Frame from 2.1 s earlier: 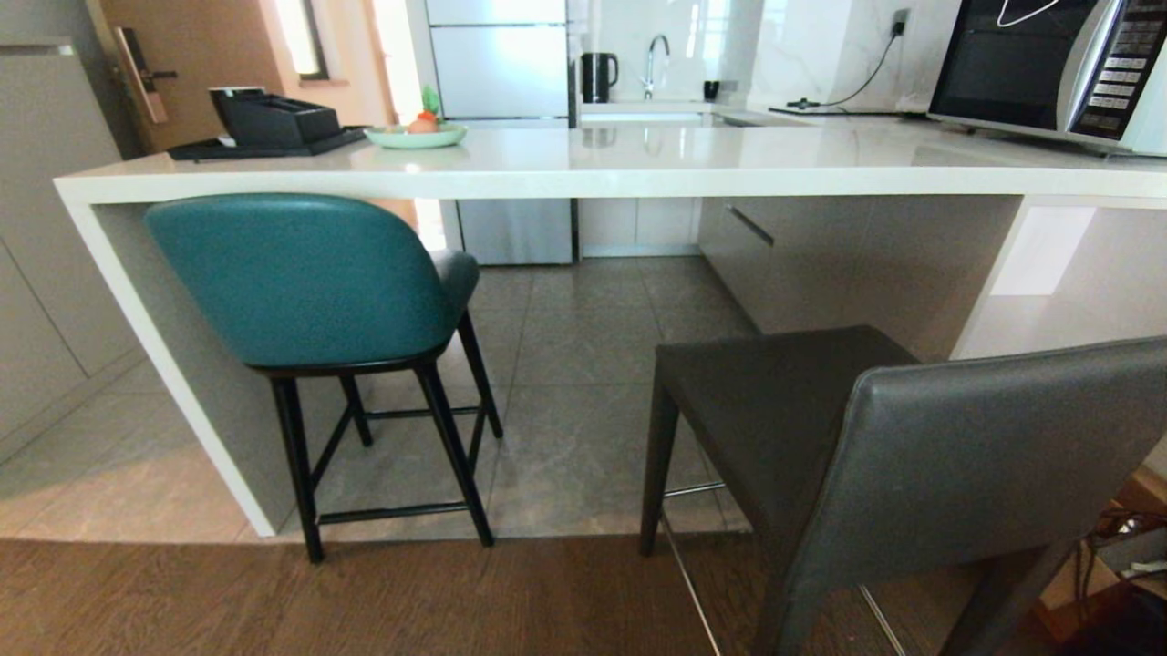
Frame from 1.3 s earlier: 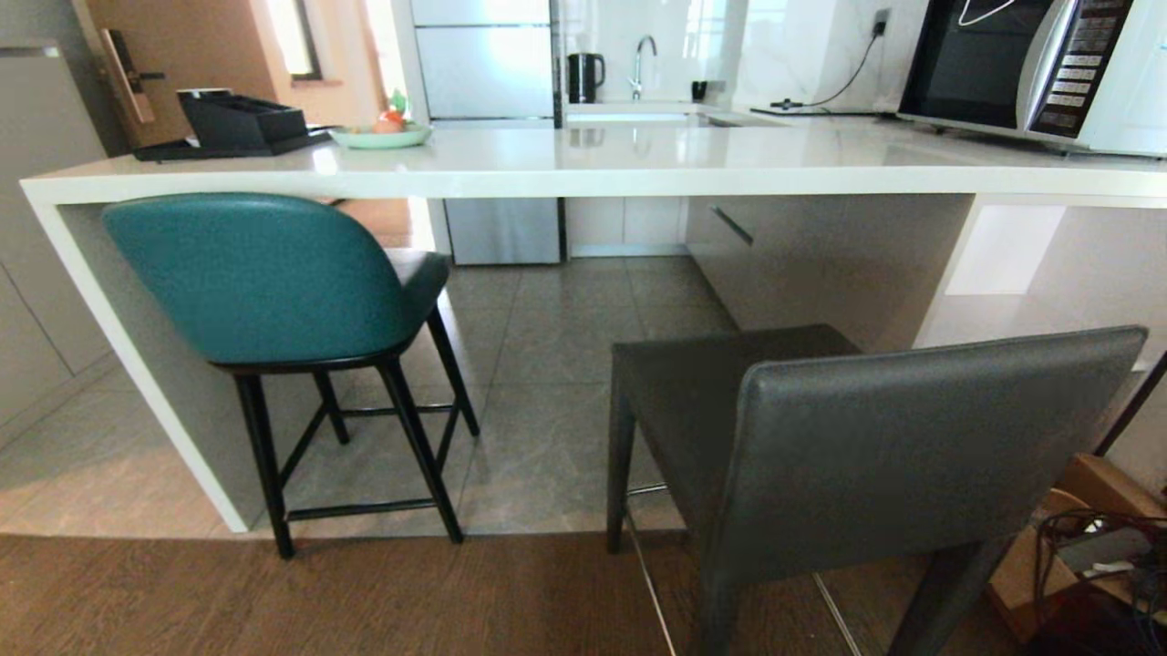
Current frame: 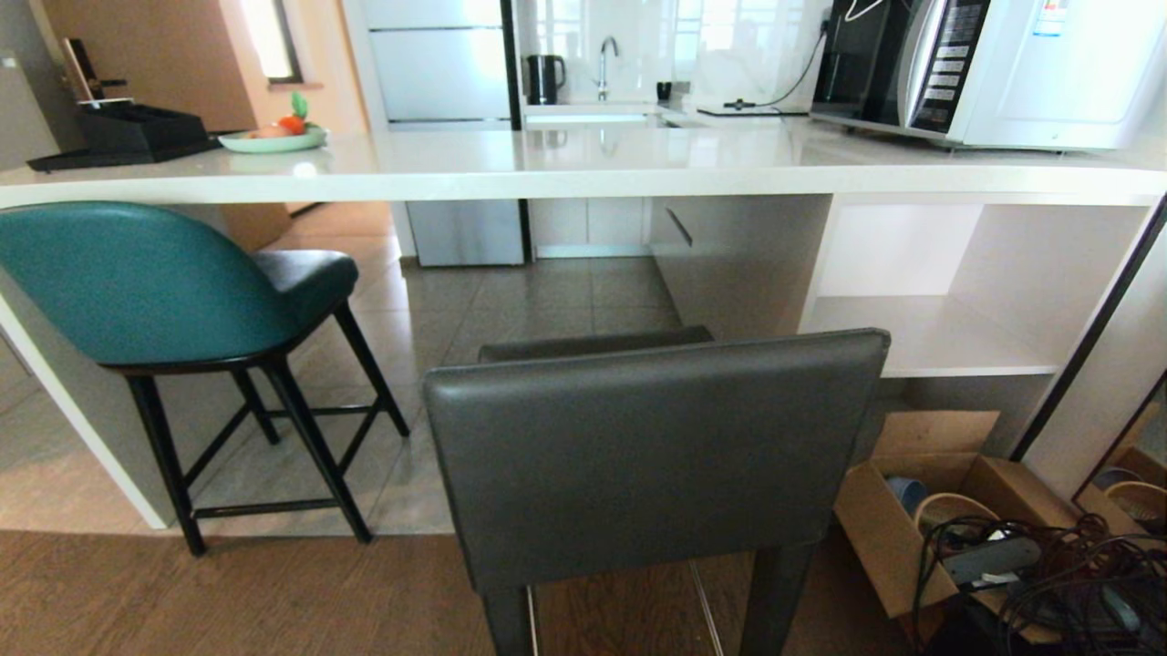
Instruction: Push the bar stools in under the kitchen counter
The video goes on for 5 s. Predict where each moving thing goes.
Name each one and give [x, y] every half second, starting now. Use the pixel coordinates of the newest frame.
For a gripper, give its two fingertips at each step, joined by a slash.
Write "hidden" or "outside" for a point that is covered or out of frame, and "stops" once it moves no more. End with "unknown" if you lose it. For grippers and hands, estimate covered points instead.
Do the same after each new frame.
grey leather bar stool: [647, 492] [647, 492] [652, 512] [656, 532] [656, 532] [656, 532] [656, 532] [656, 532] [647, 534] [638, 536] [632, 539]
robot's left gripper: outside outside outside outside outside [283, 404]/[286, 405] [410, 433]/[413, 433] [419, 438]/[422, 438] [419, 419]/[422, 419] [397, 393]/[400, 392] [391, 431]/[394, 431]
robot's right gripper: outside outside outside outside outside [1050, 406]/[1053, 406] [907, 368]/[909, 367] [834, 381]/[836, 381] [827, 399]/[829, 399] [826, 400]/[828, 398] [898, 378]/[900, 377]

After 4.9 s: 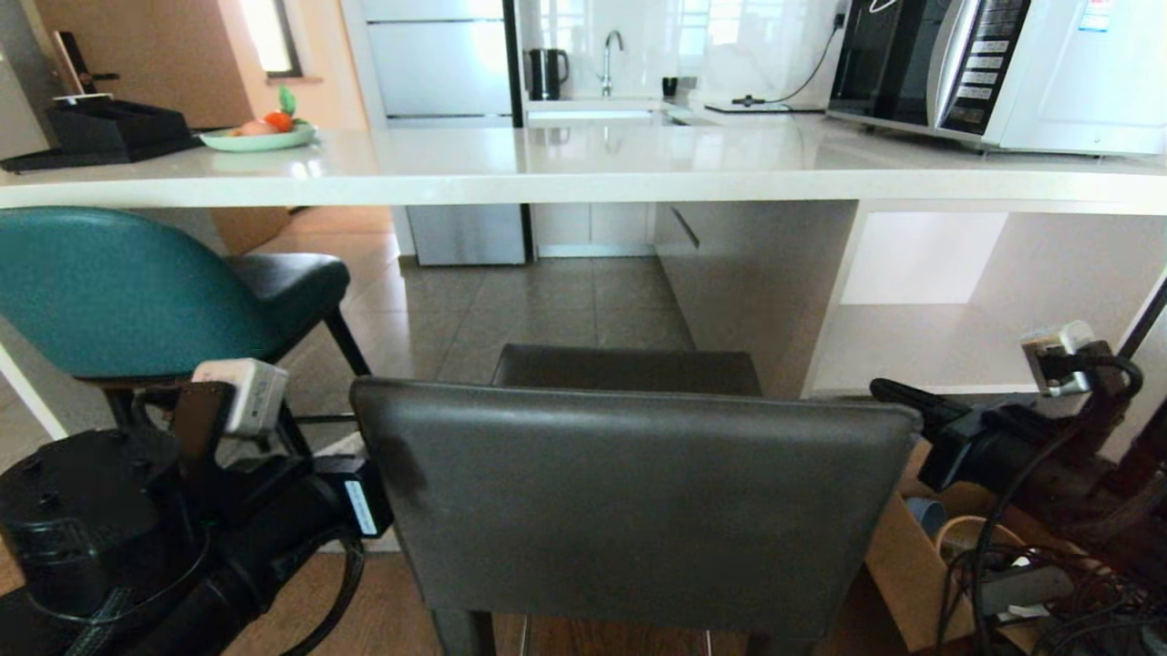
grey leather bar stool: [631, 538] [635, 541] [640, 545] [642, 547] [642, 547] [642, 547] [639, 543] [637, 538] [618, 510] [622, 495] [620, 483]
robot's left gripper: [390, 420]/[393, 420] [386, 447]/[389, 447] [388, 466]/[391, 467] [379, 454]/[382, 454] [377, 455]/[380, 456] [378, 462]/[381, 462] [391, 470]/[394, 470] [421, 439]/[424, 440] [442, 459]/[444, 459] [450, 431]/[452, 431] [449, 416]/[452, 416]
robot's right gripper: [874, 375]/[876, 374] [947, 392]/[949, 392] [1059, 483]/[1062, 482] [1055, 514]/[1057, 513] [967, 505]/[970, 505] [889, 455]/[891, 454] [840, 452]/[843, 451] [824, 446]/[826, 446] [789, 413]/[792, 413] [784, 423]/[786, 423] [772, 424]/[775, 424]

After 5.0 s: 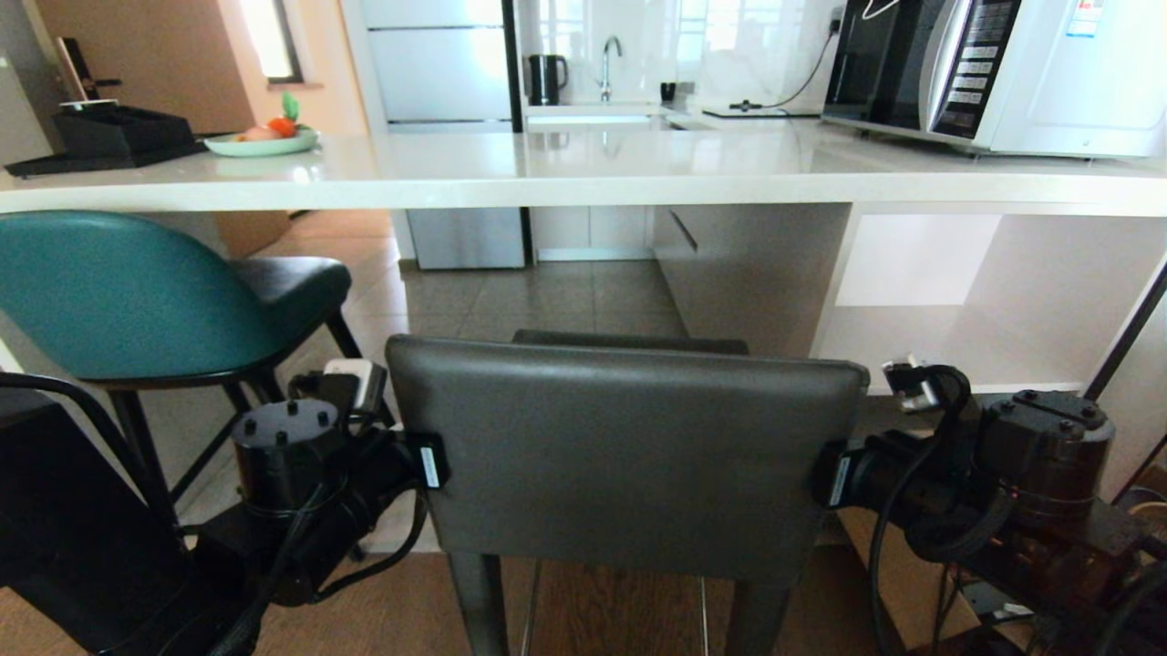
grey leather bar stool: [620, 483] [612, 473] [609, 472] [607, 476] [607, 476] [609, 477] [610, 475] [607, 470] stops
robot's left gripper: [449, 416]/[452, 416] [446, 422]/[448, 422] [444, 419]/[447, 419] [443, 425]/[445, 425] [443, 424]/[445, 425] [444, 427]/[447, 427] [444, 432]/[447, 432] [448, 431]/[450, 431] [448, 424]/[451, 424] [445, 422]/[447, 422] [438, 447]/[440, 447]
robot's right gripper: [772, 424]/[775, 424] [762, 408]/[765, 408] [761, 405]/[764, 405] [760, 405]/[762, 405] [760, 408]/[763, 408] [762, 413]/[764, 412] [766, 419]/[768, 419] [756, 412]/[758, 411] [748, 405]/[751, 405] [745, 407]/[747, 407] [761, 425]/[763, 424]

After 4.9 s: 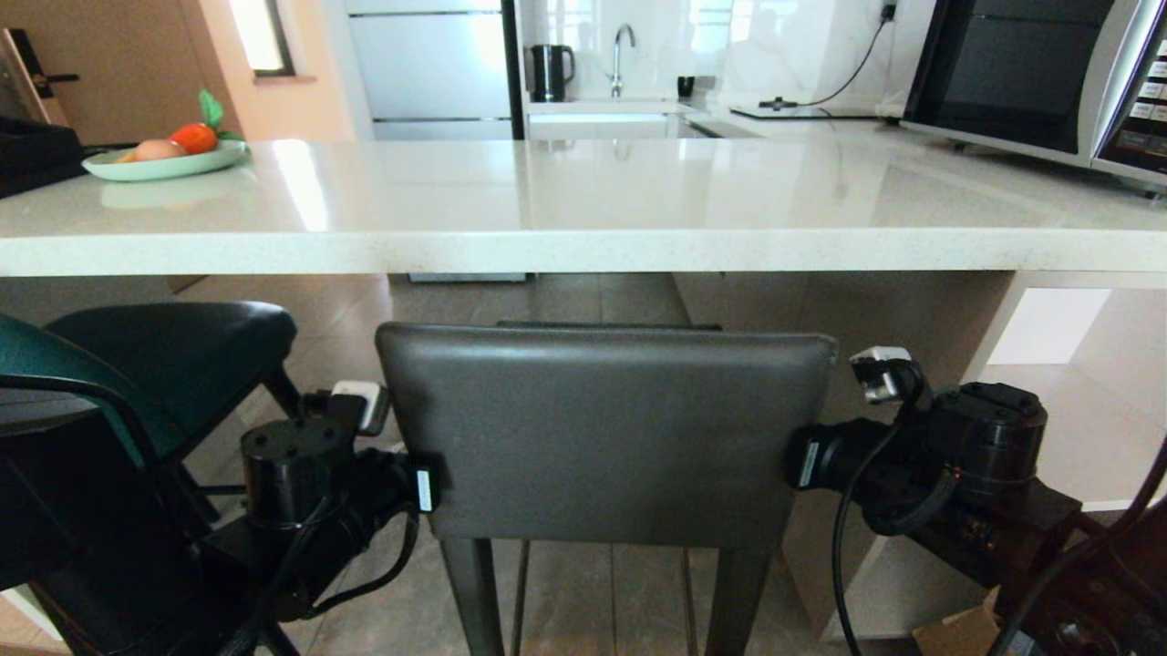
grey leather bar stool: [604, 459] [598, 483] stops
robot's left gripper: [440, 444]/[442, 444] [422, 474]/[425, 474] [408, 471]/[411, 471] [311, 479]/[314, 479] [215, 468]/[219, 468] [34, 419]/[38, 418] outside outside outside outside outside
robot's right gripper: [758, 421]/[760, 421] [788, 446]/[790, 445] [804, 447]/[806, 447] [843, 465]/[846, 464] [904, 451]/[906, 451] [1147, 442]/[1150, 441] outside outside outside outside outside

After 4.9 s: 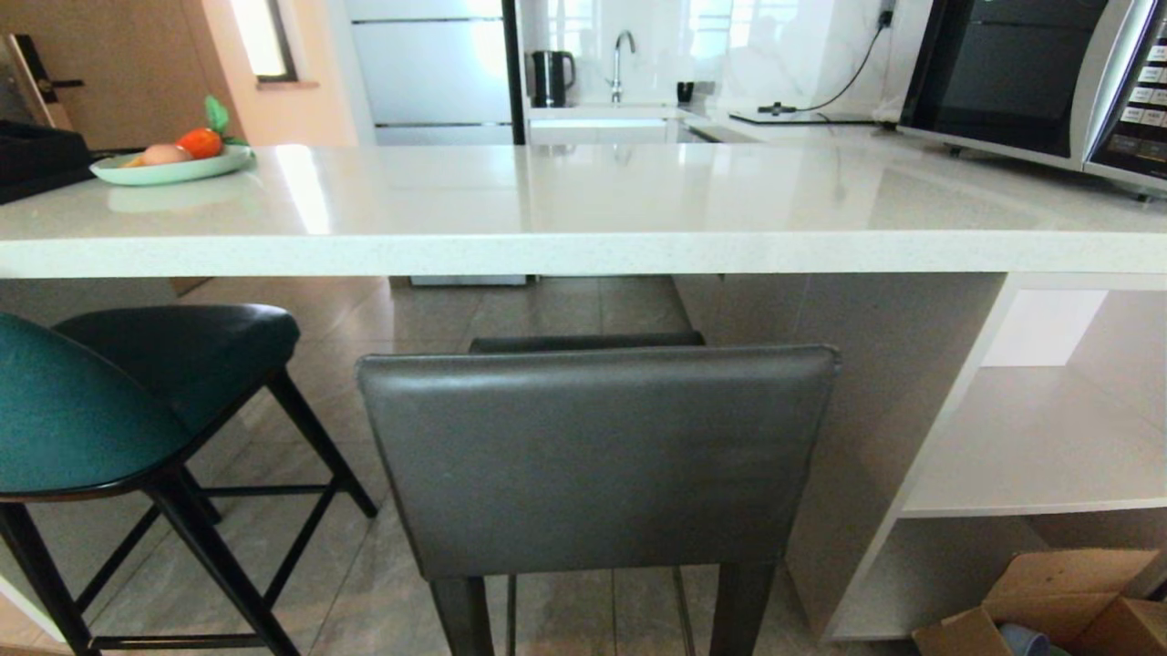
grey leather bar stool: [598, 485] [595, 481] [573, 450] [544, 410] [561, 407] [590, 405] [666, 404] [739, 403] [800, 401] [857, 401] [853, 425]

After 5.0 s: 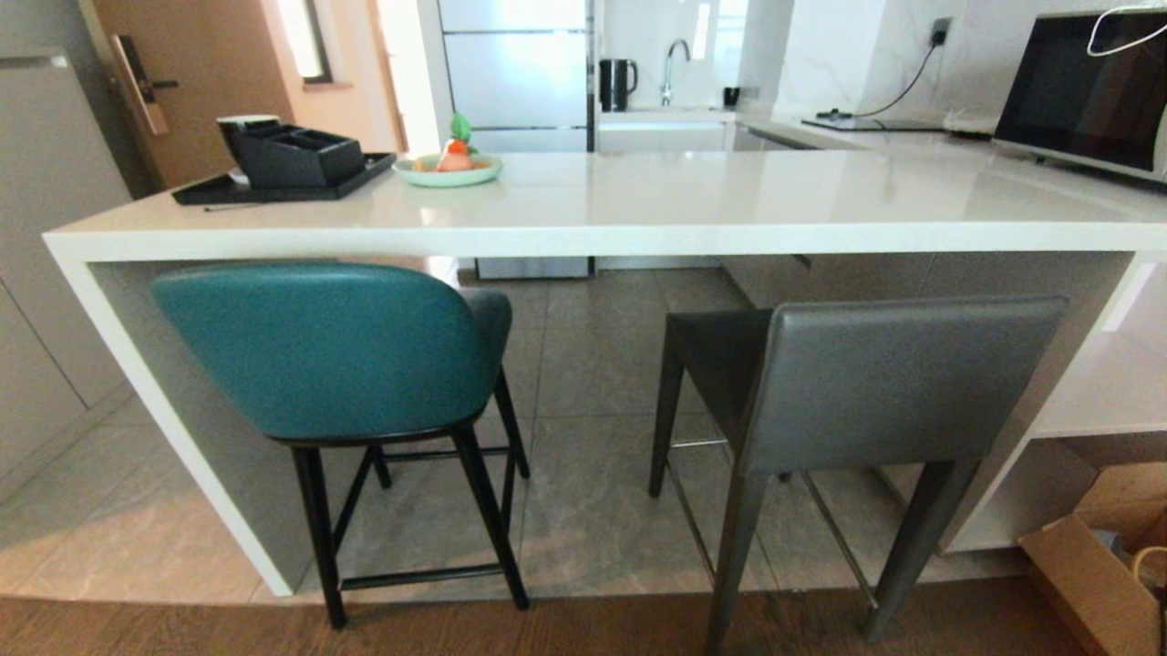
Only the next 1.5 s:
grey leather bar stool: [853, 425] [843, 438] [834, 452] [824, 465]

